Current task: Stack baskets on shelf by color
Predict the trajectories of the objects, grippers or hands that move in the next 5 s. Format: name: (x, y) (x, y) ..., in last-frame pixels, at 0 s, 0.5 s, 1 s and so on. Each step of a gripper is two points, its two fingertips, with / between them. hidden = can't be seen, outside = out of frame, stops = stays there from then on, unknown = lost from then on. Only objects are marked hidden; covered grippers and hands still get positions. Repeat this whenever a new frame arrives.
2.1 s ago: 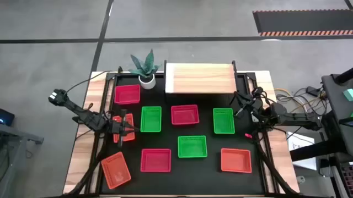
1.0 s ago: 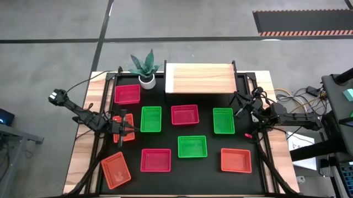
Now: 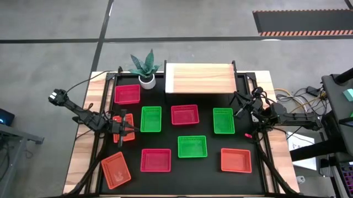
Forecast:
left gripper: (140, 129)/(140, 130) (140, 129)/(140, 130) (140, 129)/(140, 130) (140, 129)/(140, 130) (139, 128)/(139, 129) (133, 124)/(133, 125) (127, 119)/(127, 120) (125, 117)/(125, 118) (119, 112)/(119, 113) (114, 111)/(114, 112) (117, 112)/(117, 113)
right gripper: (234, 93)/(235, 92) (234, 93)/(235, 92) (234, 93)/(235, 92) (234, 93)/(235, 92) (233, 94)/(235, 93) (233, 94)/(234, 93) (233, 94)/(234, 93) (233, 94)/(234, 93) (232, 100)/(232, 98) (228, 107)/(228, 105) (216, 127)/(215, 124)

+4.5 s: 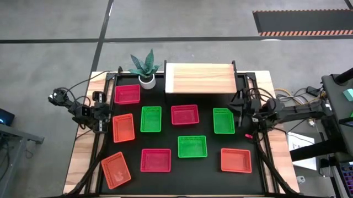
green plastic basket: (192, 146) (192, 146) (192, 146) (192, 146) (192, 146) (192, 146) (190, 147) (187, 145) (188, 130) (194, 107) (201, 84)
right gripper: (228, 107)/(228, 105) (216, 127)/(215, 124) (206, 144)/(204, 140) (202, 153)/(200, 146) (202, 156)/(200, 149) (201, 158)/(199, 152) (198, 158)/(197, 156) (194, 157)/(194, 155) (194, 142)/(194, 140) (197, 118)/(197, 116) (201, 95)/(201, 93)

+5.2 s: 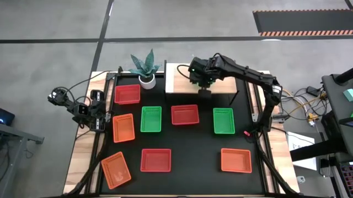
left gripper: (114, 113)/(114, 114) (114, 113)/(114, 114) (114, 113)/(114, 114) (114, 113)/(114, 114) (115, 113)/(115, 115) (118, 114)/(118, 116) (141, 115)/(141, 117) (154, 125)/(154, 128) (138, 133)/(139, 139) (124, 135)/(126, 143) (123, 136)/(125, 145)
right gripper: (202, 85)/(202, 84) (202, 86)/(202, 83) (204, 90)/(204, 85) (209, 98)/(208, 92) (211, 109)/(211, 105) (216, 115)/(216, 112) (227, 111)/(228, 109) (232, 109)/(233, 107) stops

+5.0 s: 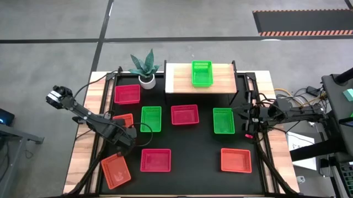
orange plastic basket: (124, 128) (124, 128) (125, 129) (133, 129) (161, 113) (178, 90) (181, 75) (181, 72) stops
left gripper: (123, 136)/(125, 145) (124, 139)/(125, 142) (125, 140)/(125, 142) (131, 138)/(132, 140) (154, 124)/(155, 126) (173, 101)/(173, 103) (179, 85)/(179, 87) (180, 81)/(180, 83) (179, 80)/(180, 85) (180, 87)/(181, 95) (180, 102)/(181, 112)

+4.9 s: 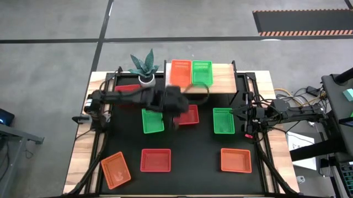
pinkish-red plastic basket: (185, 114) (185, 114) (185, 114) (185, 114) (185, 114) (185, 114) (185, 114) (185, 114) (185, 112) (187, 112) (192, 110)
left gripper: (180, 97)/(181, 107) (181, 122)/(179, 131) (179, 131)/(177, 138) (176, 129)/(175, 132) (174, 129)/(174, 131) (169, 123)/(169, 126) (163, 118)/(163, 122) (160, 116)/(160, 120) stops
right gripper: (229, 112)/(230, 110) (226, 120)/(226, 118) (222, 130)/(222, 127) (217, 141)/(216, 137) (213, 141)/(211, 135) (205, 131)/(202, 125) (197, 124)/(194, 117) (194, 124)/(192, 120) (192, 123)/(191, 122) (192, 123)/(192, 122) (197, 123)/(196, 121)

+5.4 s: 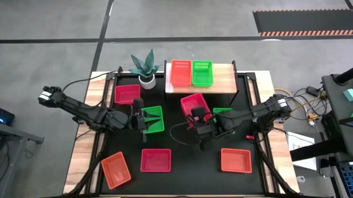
pinkish-red plastic basket: (196, 109) (209, 93) (223, 76) (226, 71) (224, 74) stops
left gripper: (161, 116)/(161, 119) (161, 116)/(161, 119) (161, 116)/(161, 119) (161, 116)/(161, 119) (161, 116)/(161, 119) (161, 116)/(161, 119) (161, 116)/(161, 119) (161, 116)/(161, 119) (161, 117)/(161, 121) (162, 124)/(162, 128) (163, 131)/(162, 135)
right gripper: (200, 123)/(200, 121) (211, 105)/(210, 103) (222, 87)/(221, 85) (225, 81)/(224, 80) (222, 84)/(222, 82) (222, 84)/(222, 83) (223, 85)/(223, 83) (224, 86)/(224, 81) (224, 88)/(223, 81) (217, 101)/(217, 95) (210, 113)/(210, 108)

